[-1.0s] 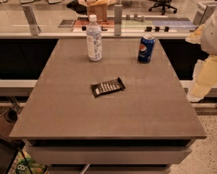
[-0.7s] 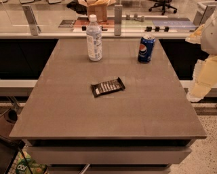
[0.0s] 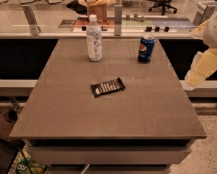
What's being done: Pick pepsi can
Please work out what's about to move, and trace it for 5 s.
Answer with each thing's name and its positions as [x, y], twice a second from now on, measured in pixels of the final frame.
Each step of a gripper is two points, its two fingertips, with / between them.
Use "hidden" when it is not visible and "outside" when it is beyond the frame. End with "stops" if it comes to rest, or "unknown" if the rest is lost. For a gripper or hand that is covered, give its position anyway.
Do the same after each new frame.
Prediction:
robot gripper: [186, 87]/[190, 34] [185, 79]/[202, 33] [183, 70]/[213, 33] [172, 67]/[201, 35] [161, 64]/[189, 38] [153, 62]/[181, 39] [152, 59]/[180, 39] [151, 57]/[179, 39] [148, 54]/[176, 38] [144, 52]/[170, 36] [140, 51]/[162, 36]

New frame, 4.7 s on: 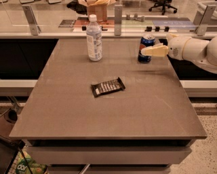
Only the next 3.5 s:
blue pepsi can: [146, 49] [146, 49] [146, 48] [146, 47] [147, 45] [148, 43] [153, 37] [159, 27]
robot gripper: [142, 52]/[167, 36] [139, 51]/[159, 36] [139, 49]/[152, 39] [140, 47]/[147, 40] [141, 45]/[148, 38] [142, 43]/[149, 35] [146, 36]/[154, 29] [152, 27]/[159, 19]

